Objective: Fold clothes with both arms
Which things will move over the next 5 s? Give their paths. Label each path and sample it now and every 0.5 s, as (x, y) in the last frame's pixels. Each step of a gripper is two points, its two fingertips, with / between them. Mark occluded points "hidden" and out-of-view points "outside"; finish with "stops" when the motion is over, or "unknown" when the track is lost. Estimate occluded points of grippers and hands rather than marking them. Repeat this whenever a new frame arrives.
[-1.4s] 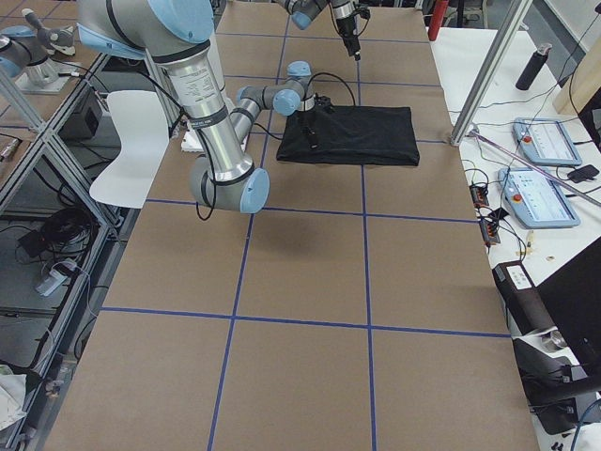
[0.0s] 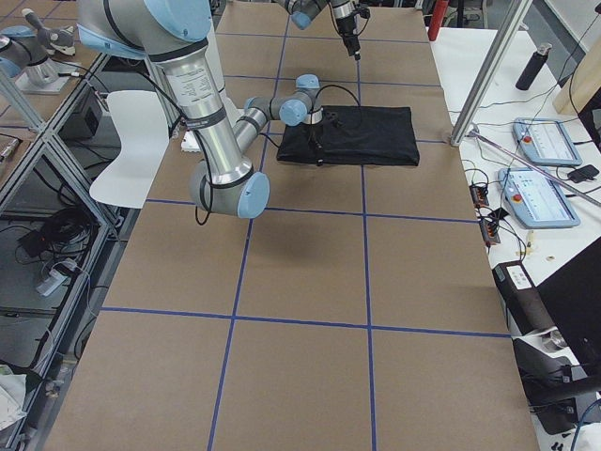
robot's right gripper: (314, 157)/(320, 166) (317, 166)/(323, 175) (319, 157)/(325, 167) (315, 148)/(322, 157) (316, 151)/(323, 159) (321, 154)/(328, 162) (324, 157)/(332, 165) (323, 151)/(331, 160) (317, 149)/(324, 157) (316, 153)/(323, 161) (321, 157)/(328, 164)

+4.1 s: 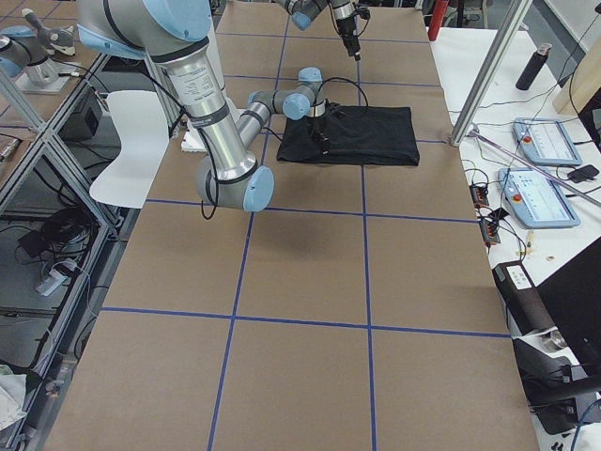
robot's right gripper: (317, 149)/(324, 157) (316, 154)/(324, 161) (321, 157)/(328, 164) (325, 160)/(332, 167) (323, 165)/(330, 173) (320, 159)/(327, 168) (334, 141)/(342, 150) (350, 140)/(357, 149) (355, 146)/(362, 155) (355, 151)/(362, 160) (359, 157)/(366, 166)

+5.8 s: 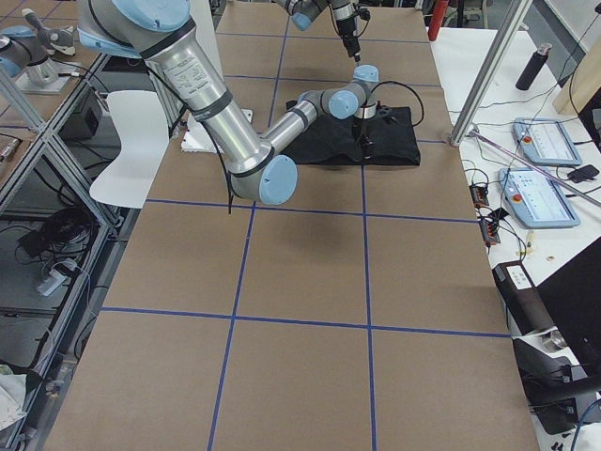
robot's left gripper: (351, 58)/(357, 62) (350, 56)/(356, 60) (350, 53)/(354, 56) (349, 50)/(353, 52) (349, 48)/(352, 50) (348, 46)/(351, 48) stops
robot's right gripper: (357, 150)/(364, 161) (350, 143)/(358, 156) (341, 147)/(348, 161) (333, 154)/(339, 168) (330, 157)/(335, 172) (333, 153)/(337, 168) (335, 149)/(340, 164) (339, 151)/(345, 167) (340, 156)/(346, 171) (342, 156)/(348, 172) (340, 143)/(344, 160)

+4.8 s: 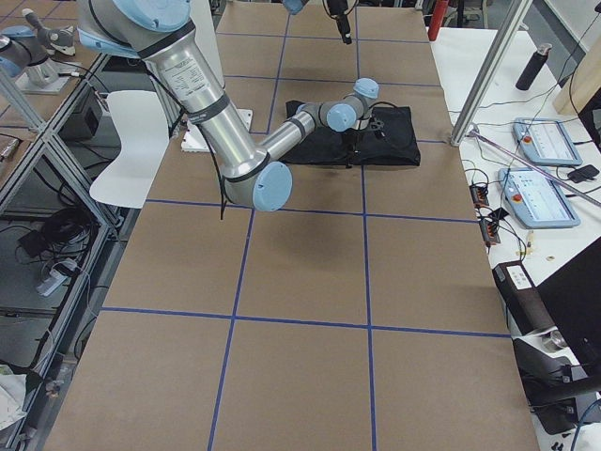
robot's left gripper: (346, 44)/(349, 45) (340, 45)/(344, 46) (328, 55)/(333, 53) (318, 70)/(324, 69) (307, 89)/(312, 90) (293, 99)/(298, 101) (288, 104)/(293, 107) (287, 106)/(292, 110) (289, 110)/(290, 111) (287, 105)/(287, 105) (284, 100)/(284, 100)
robot's right gripper: (342, 151)/(348, 167) (336, 126)/(338, 144) (332, 104)/(329, 123) (326, 102)/(322, 122) (324, 103)/(320, 123) (323, 104)/(319, 123) (323, 103)/(319, 123) (323, 104)/(319, 124) (323, 104)/(319, 124) (322, 108)/(317, 128) (309, 114)/(302, 132)

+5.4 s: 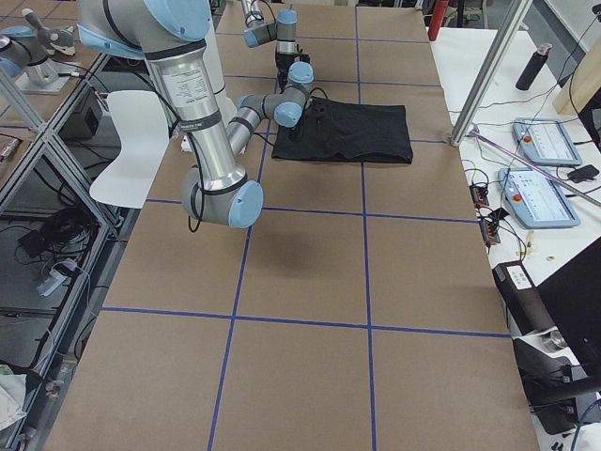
robot's right gripper: (302, 123)/(295, 140) (297, 130)/(290, 148) (288, 136)/(281, 153) (283, 138)/(276, 155) (283, 141)/(276, 157) (283, 142)/(277, 158) (283, 144)/(278, 158) (283, 147)/(278, 157) (283, 149)/(281, 154) (284, 148)/(284, 149) (279, 141)/(279, 142)

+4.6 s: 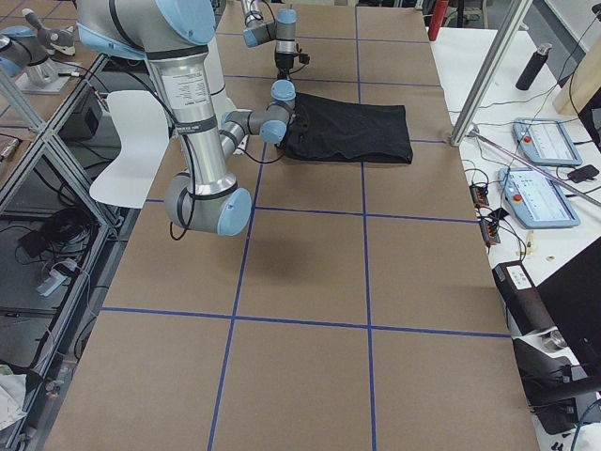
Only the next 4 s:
black cloth garment: (344, 130) (339, 129) (328, 129) (325, 130) (324, 131) (332, 131) (341, 131) (348, 131) (349, 131)
robot's left gripper: (283, 100)/(283, 100) (281, 96)/(282, 96) (273, 93)/(273, 93) (263, 89)/(264, 89) (278, 84)/(278, 84) (312, 82)/(312, 82) (339, 87)/(339, 87) (350, 90)/(351, 90) (358, 93)/(358, 93)
robot's right gripper: (284, 146)/(284, 147) (276, 140)/(276, 140) (261, 135)/(261, 136) (255, 133)/(255, 133) (282, 123)/(282, 123) (313, 118)/(313, 119) (341, 122)/(341, 122) (361, 128)/(360, 129) (369, 137)/(368, 137)

